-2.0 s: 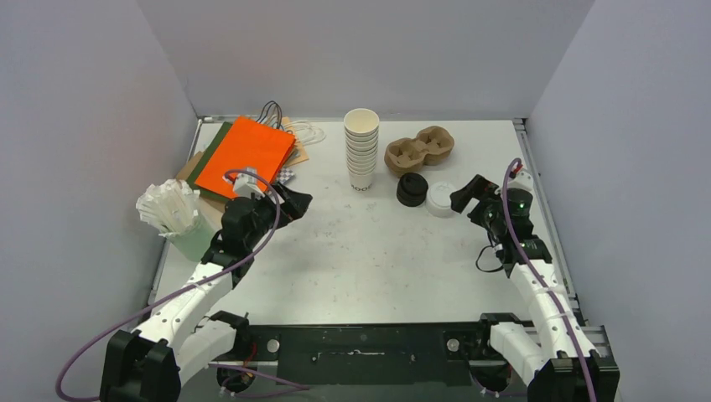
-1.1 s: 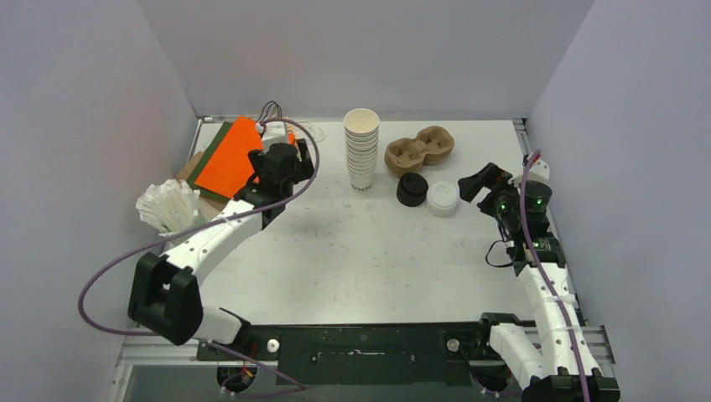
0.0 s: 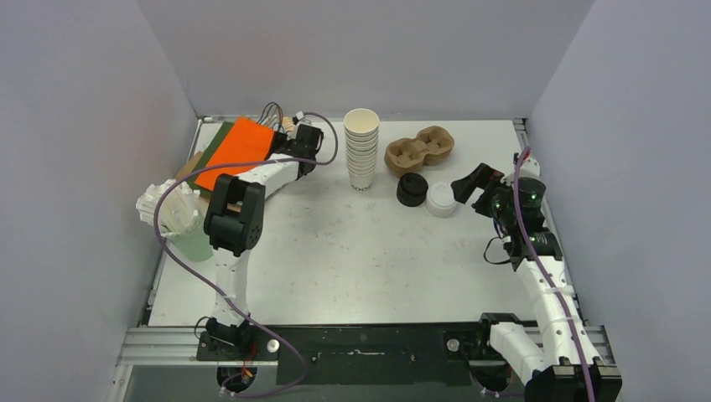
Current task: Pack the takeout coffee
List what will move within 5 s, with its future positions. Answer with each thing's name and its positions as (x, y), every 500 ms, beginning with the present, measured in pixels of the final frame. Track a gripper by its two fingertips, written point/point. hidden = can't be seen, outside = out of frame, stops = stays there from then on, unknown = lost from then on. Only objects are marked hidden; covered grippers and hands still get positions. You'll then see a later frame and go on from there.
orange paper bag: (244, 157) (243, 157) (242, 157) (241, 156) (255, 159) (266, 176) (278, 192) (308, 214) (322, 226) (330, 228) (350, 227)
left gripper: (282, 135)/(273, 148) (283, 133)/(274, 149) (281, 132)/(270, 152) (280, 136)/(268, 155) (276, 150)/(270, 163) (275, 171)/(271, 180) (273, 191)/(272, 197) (295, 215)/(294, 218) (305, 229)/(304, 232) (306, 229)/(310, 236) (302, 220)/(321, 237)
right gripper: (451, 187)/(473, 209) (451, 187)/(472, 209) (450, 187)/(471, 208) (447, 184)/(468, 204) (413, 168)/(435, 188) (374, 161)/(393, 180) (334, 154)/(350, 173) (308, 147)/(326, 169) (307, 156)/(326, 175) (318, 162)/(335, 179) (347, 164)/(361, 185)

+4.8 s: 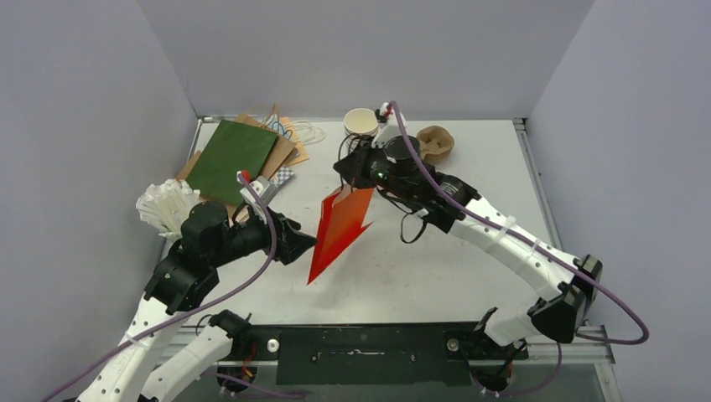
orange paper bag: (340, 228) (371, 225) (384, 223) (373, 228) (376, 222) (373, 223) (371, 227) (369, 231) (373, 236) (383, 244) (390, 249)
left gripper: (301, 225)/(317, 241) (304, 209)/(329, 229) (343, 202)/(363, 231) (359, 186)/(370, 202) (361, 195)/(361, 200) (352, 205)/(351, 210) (346, 214)/(345, 218) (337, 217)/(335, 220) (336, 221)/(335, 225) (350, 216)/(353, 222) (370, 217)/(377, 225)
right gripper: (336, 168)/(349, 185) (372, 158)/(385, 184) (375, 164)/(386, 190) (373, 169)/(384, 195) (365, 178)/(392, 204) (390, 208)/(410, 230) (395, 234)/(411, 250) (395, 252)/(404, 261) (403, 257)/(408, 264) stops

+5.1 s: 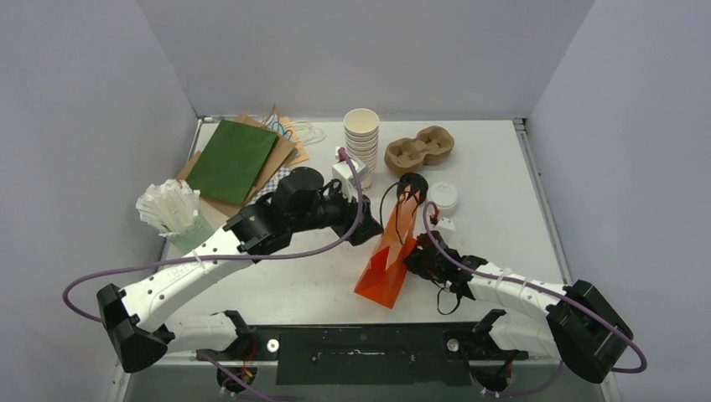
orange paper bag: (390, 250) (390, 250) (386, 249) (371, 241) (368, 242) (363, 241) (362, 244) (360, 253) (350, 252) (337, 236) (343, 243)
left gripper: (377, 222)/(383, 230) (386, 220)/(388, 228) (379, 230)/(376, 234) (360, 229)/(356, 233) (355, 230)/(352, 233) (353, 230)/(349, 234) (350, 231)/(346, 235) (346, 238)/(343, 243) (337, 242)/(334, 245) (324, 240)/(321, 244) (323, 244)/(320, 248)
right gripper: (405, 260)/(410, 265) (405, 260)/(410, 265) (405, 260)/(410, 266) (403, 251)/(413, 261) (396, 220)/(419, 237) (393, 207)/(422, 226) (400, 206)/(435, 223) (396, 198)/(430, 201) (367, 219)/(387, 233) (374, 220)/(389, 234) (374, 219)/(390, 232)

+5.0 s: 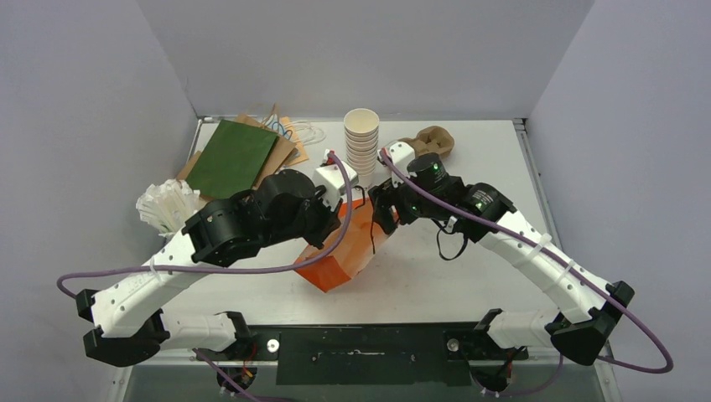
orange paper bag: (343, 244) (341, 247) (353, 243) (354, 259) (362, 265) (373, 269) (389, 261) (377, 228) (380, 243) stops
left gripper: (323, 244)/(320, 249) (322, 244)/(319, 249) (322, 242)/(319, 246) (326, 241)/(323, 245) (332, 244)/(329, 248) (338, 248)/(335, 252) (340, 251)/(337, 255) (349, 239)/(345, 243) (367, 224)/(363, 228) (376, 215)/(372, 219) (375, 218)/(370, 223)
right gripper: (374, 219)/(390, 232) (374, 218)/(389, 230) (397, 205)/(405, 213) (373, 217)/(391, 231) (372, 208)/(389, 226) (376, 194)/(389, 216) (390, 171)/(396, 194) (384, 173)/(390, 194) (378, 182)/(391, 200) stops

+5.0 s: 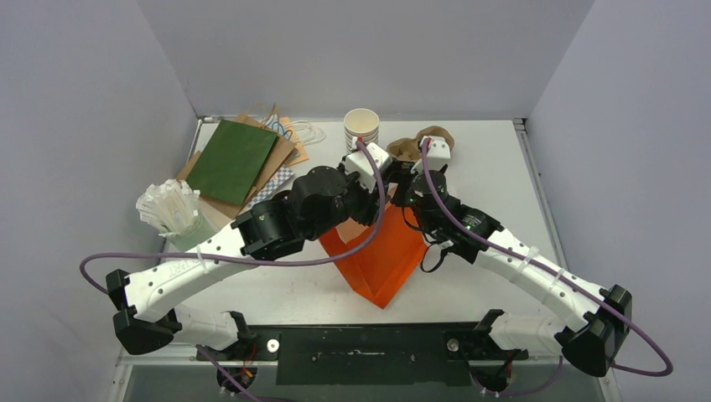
orange paper bag: (375, 245) (375, 243) (395, 241) (391, 248) (369, 273) (362, 271) (362, 276) (365, 285) (364, 282) (364, 268) (361, 256)
left gripper: (374, 219)/(370, 223) (368, 221)/(364, 225) (369, 228)/(366, 232) (365, 231)/(362, 236) (347, 243)/(343, 247) (346, 243)/(343, 247) (373, 235)/(370, 239) (377, 242)/(373, 247) (378, 244)/(375, 248) (379, 246)/(376, 251) (379, 246)/(369, 257)
right gripper: (378, 184)/(393, 201) (378, 184)/(393, 201) (388, 183)/(404, 196) (392, 182)/(411, 192) (414, 161)/(434, 175) (408, 177)/(433, 191) (387, 212)/(406, 220) (387, 222)/(405, 234) (393, 233)/(411, 244) (389, 216)/(401, 226) (382, 200)/(389, 208)

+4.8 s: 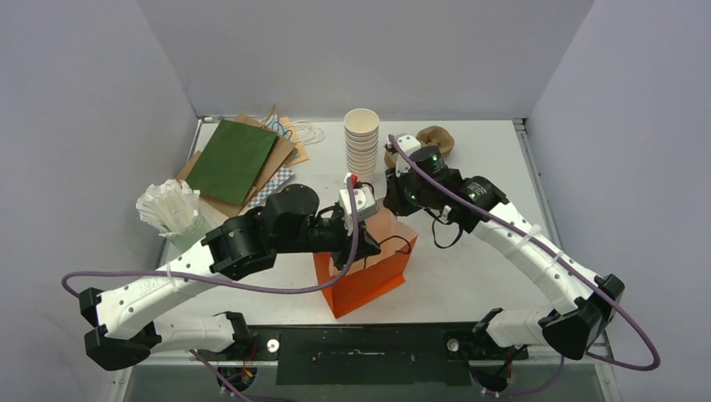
orange paper bag: (364, 260) (355, 249) (351, 237) (353, 239) (356, 243) (361, 247) (361, 247) (359, 247) (349, 233) (347, 235) (342, 237)
left gripper: (380, 248)/(377, 253) (377, 243)/(357, 262) (343, 213)/(315, 245) (322, 174)/(308, 215) (318, 160)/(314, 201) (319, 172)/(325, 204) (340, 197)/(351, 223) (352, 201)/(347, 225) (338, 216)/(333, 223) (329, 223)/(325, 227) (322, 225)/(318, 230)
right gripper: (387, 205)/(394, 214) (374, 192)/(381, 199) (371, 188)/(378, 194) (372, 190)/(379, 199) (372, 191)/(380, 201) (372, 191)/(380, 201) (372, 191)/(380, 201) (369, 194)/(380, 205) (366, 200)/(382, 213) (374, 195)/(385, 206) (372, 193)/(384, 205)

